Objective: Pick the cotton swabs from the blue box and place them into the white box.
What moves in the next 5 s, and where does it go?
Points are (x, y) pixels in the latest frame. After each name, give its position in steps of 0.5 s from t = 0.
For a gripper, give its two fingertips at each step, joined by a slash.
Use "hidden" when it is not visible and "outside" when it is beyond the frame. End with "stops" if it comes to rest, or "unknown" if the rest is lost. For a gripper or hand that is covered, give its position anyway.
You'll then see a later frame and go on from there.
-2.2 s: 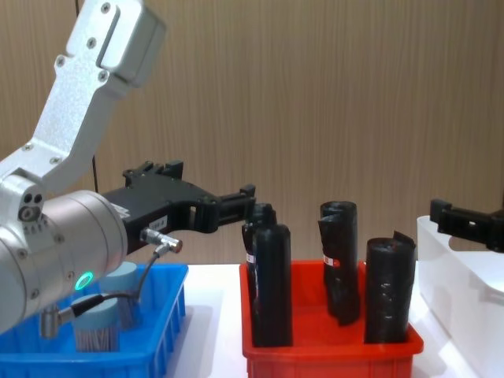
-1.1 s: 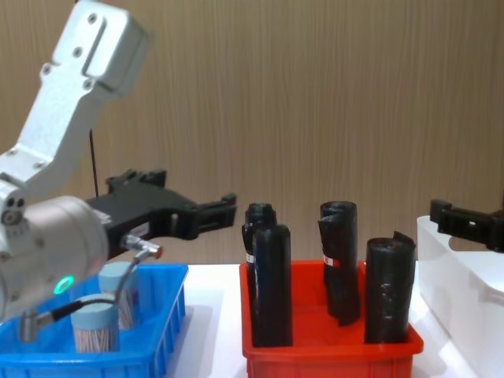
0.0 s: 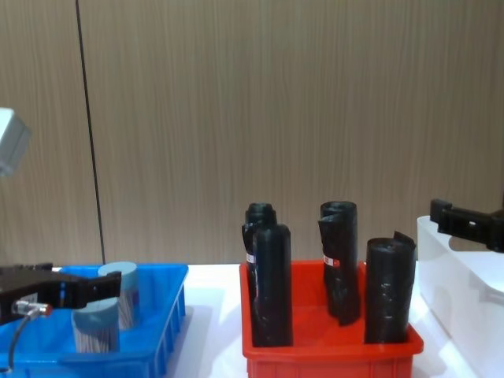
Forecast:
cotton swab jar with blue lid: (96, 331) (96, 331) (96, 330) (95, 329) (95, 325) (106, 286) (129, 250) (167, 235) (208, 225) (235, 238) (242, 239)
left gripper: (49, 269)/(117, 282) (47, 295)/(113, 301) (60, 301)/(114, 307) (73, 307)/(115, 314) (83, 309)/(117, 315) (92, 268)/(127, 277) (117, 231)/(151, 239) (159, 214)/(187, 223) (206, 201)/(225, 213) (240, 208)/(251, 226) (247, 208)/(257, 228)

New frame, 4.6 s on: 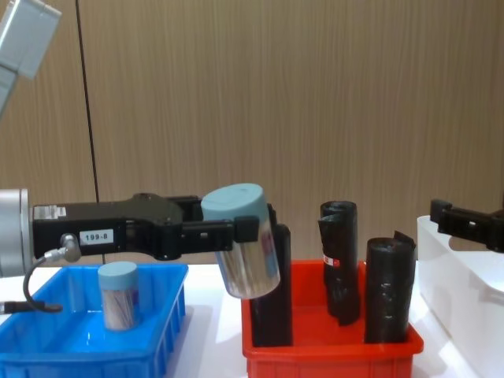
right gripper: (434, 210)/(502, 200) (434, 210)/(502, 200) (416, 229)/(482, 213) (395, 250)/(454, 228) (351, 280)/(398, 251) (307, 284)/(354, 253) (270, 280)/(318, 249) (243, 277)/(293, 244) (224, 280)/(276, 246) (212, 281)/(265, 246) (204, 274)/(259, 240)

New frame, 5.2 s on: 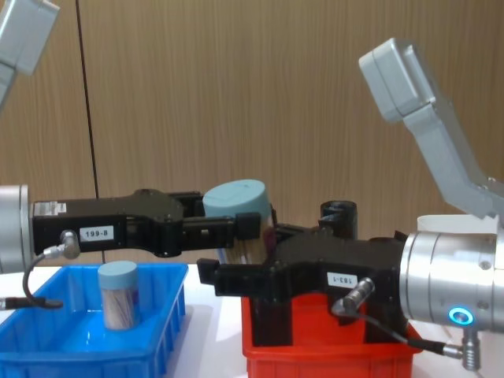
cotton swab jar with blue lid: (243, 236) (241, 236) (239, 236) (286, 231) (355, 220) (450, 194) (502, 173) hidden hidden hidden hidden
left gripper: (247, 206)/(257, 225) (237, 204)/(259, 228) (227, 203)/(261, 230) (225, 202)/(261, 231) (225, 202)/(261, 231) (225, 202)/(261, 231) (225, 202)/(261, 231) (225, 202)/(262, 231) (225, 203)/(263, 231) (225, 203)/(267, 232) (222, 202)/(274, 231)
right gripper: (201, 271)/(257, 237) (202, 268)/(244, 239) (203, 264)/(231, 241) (253, 256)/(280, 235) (322, 242)/(352, 224) (419, 215)/(449, 202) (484, 195)/(502, 186) outside outside outside (474, 231)/(502, 220)

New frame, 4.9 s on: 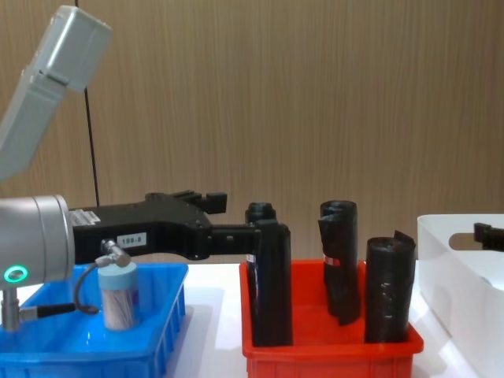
left gripper: (224, 203)/(274, 232) (215, 197)/(272, 225) (205, 189)/(268, 216) (189, 176)/(259, 201) (180, 169)/(253, 195) stops
right gripper: (477, 232)/(502, 221) (453, 222)/(502, 211) (434, 212)/(502, 202) (433, 210)/(502, 200) (432, 211)/(502, 201) (415, 228)/(485, 214) (399, 244)/(468, 226) (379, 256)/(446, 237) (358, 267)/(421, 246) (354, 275)/(411, 255) (365, 269)/(397, 258)

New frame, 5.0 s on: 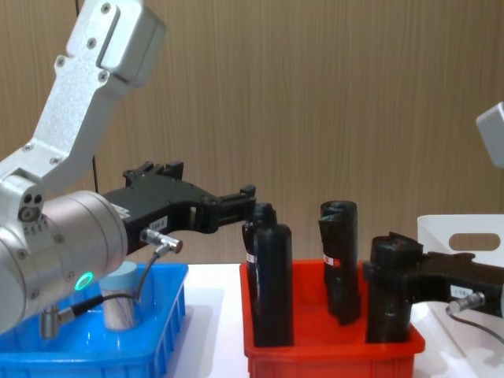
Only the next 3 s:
black garbage bag roll: (391, 300) (382, 276) (417, 194) (456, 164) (496, 170) hidden hidden
right gripper: (365, 272)/(398, 260) (361, 237)/(395, 227) (397, 153)/(431, 144) (440, 125)/(465, 118) (487, 136)/(498, 130) outside outside

